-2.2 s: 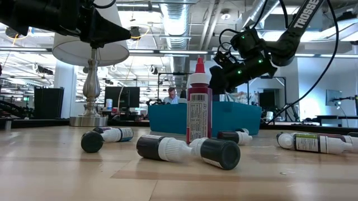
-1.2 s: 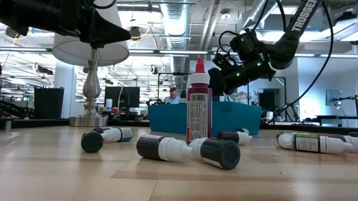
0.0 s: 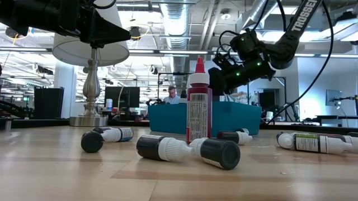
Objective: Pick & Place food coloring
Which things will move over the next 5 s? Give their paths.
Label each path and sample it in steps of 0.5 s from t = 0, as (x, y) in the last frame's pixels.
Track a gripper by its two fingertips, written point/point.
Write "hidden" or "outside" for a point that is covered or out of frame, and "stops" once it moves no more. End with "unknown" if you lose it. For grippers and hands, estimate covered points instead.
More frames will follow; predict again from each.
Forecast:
robot's left gripper: (130, 37)/(129, 35) (130, 38)/(128, 36) (100, 3)/outside outside outside outside outside outside outside outside (20, 12)/(7, 7)
robot's right gripper: (195, 94)/(198, 94) (197, 74)/(200, 76) (205, 54)/(205, 55) (208, 48)/(205, 50) (212, 37)/(208, 41) (216, 31)/(210, 35) (217, 31)/(211, 35) (218, 33)/(211, 37) stops

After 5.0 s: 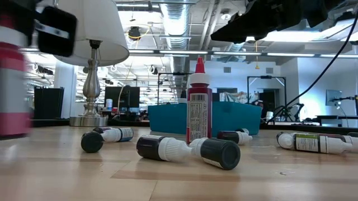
pink food coloring bottle: (8, 76) (92, 74) (153, 71) (168, 72) (171, 85) (178, 100) (175, 106) (173, 108) (173, 109) stops
robot's left gripper: (20, 12)/(7, 7) (128, 39)/(126, 37) (167, 47)/(167, 46) (177, 48)/(177, 48) (176, 59)/(176, 59) (185, 83)/(186, 83) (181, 87)/(182, 87) (179, 88)/(180, 88) (178, 88)/(181, 89) (178, 65)/(181, 65) (154, 37)/(150, 35)
robot's right gripper: (218, 34)/(212, 37) (218, 34)/(212, 37) (218, 34)/(212, 37) (219, 36)/(212, 40) (214, 47)/(210, 48) (215, 51)/(211, 52) (216, 52)/(212, 53) (216, 52)/(212, 53) (216, 52)/(212, 53) (221, 45)/(215, 48) (221, 56)/(211, 60)

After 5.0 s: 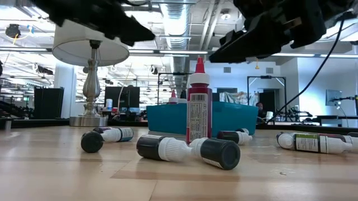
dark red food coloring bottle: (199, 104) (199, 104) (199, 104) (199, 104) (199, 104) (199, 104) (198, 102) (193, 62) (191, 63) (192, 93) (190, 98)
robot's left gripper: (154, 37)/(150, 35) (126, 23)/(120, 20) (127, 23)/(122, 20) (127, 23)/(122, 19) (127, 24)/(122, 21) (127, 25)/(122, 22) (126, 25)/(122, 22) (127, 25)/(122, 22) (127, 26)/(123, 23) stops
robot's right gripper: (221, 56)/(211, 60) (209, 70)/(199, 74) (208, 57)/(197, 63) (201, 64)/(191, 70) (196, 66)/(187, 72) (194, 68)/(190, 71) (193, 68)/(190, 70) (194, 26)/(191, 28) (188, 38)/(188, 40) (187, 77)/(189, 77) (186, 79)/(188, 80)

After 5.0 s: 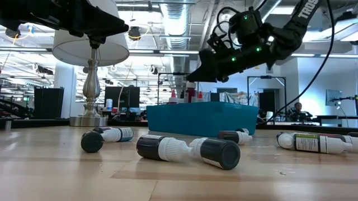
dark red food coloring bottle: (190, 98) (188, 102) (189, 103) (190, 105) (191, 108) stops
robot's left gripper: (128, 27)/(124, 24) (128, 28)/(124, 25) (128, 28)/(124, 25) (128, 28)/(124, 25) (128, 28)/(124, 25) (128, 28)/(124, 25) (127, 31)/(123, 29) (107, 50)/(96, 47) (83, 102)/(73, 99) (27, 82)/(16, 74) outside
robot's right gripper: (186, 79)/(188, 80) (184, 83)/(185, 83) (185, 84)/(186, 84) (186, 86)/(188, 86) (187, 87)/(188, 87) (187, 87)/(189, 87) (186, 72)/(187, 72) (216, 54)/(215, 54) (242, 50)/(238, 50) (240, 47)/(237, 48) (240, 47)/(237, 48)

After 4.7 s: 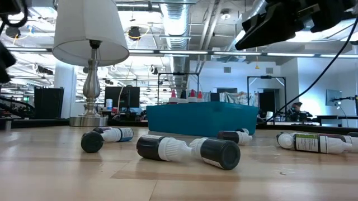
small dark food coloring bottle: hidden hidden hidden hidden hidden hidden hidden hidden hidden (120, 85) (162, 81)
robot's left gripper: (6, 80)/outside outside outside outside outside outside outside outside (35, 116)/(30, 119) (121, 88)/(121, 91) (171, 75)/(172, 76)

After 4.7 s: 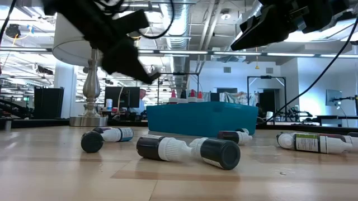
small dark food coloring bottle: (151, 77) (170, 84) (185, 89) (187, 91) hidden hidden hidden hidden hidden hidden hidden
robot's left gripper: (151, 81)/(151, 83) (173, 77)/(174, 78) (184, 93)/(185, 94) (185, 93)/(186, 94) (185, 91)/(185, 92) (165, 89)/(162, 90) stops
robot's right gripper: (235, 47)/(232, 49) (235, 47)/(232, 49) (235, 48)/(232, 49) (235, 47)/(232, 48) (254, 72)/(251, 73) (285, 80)/(284, 83) (323, 106)/(326, 108) (342, 117)/(345, 119) (351, 120)/(355, 121) (354, 128)/(357, 128) (347, 126)/(356, 128)

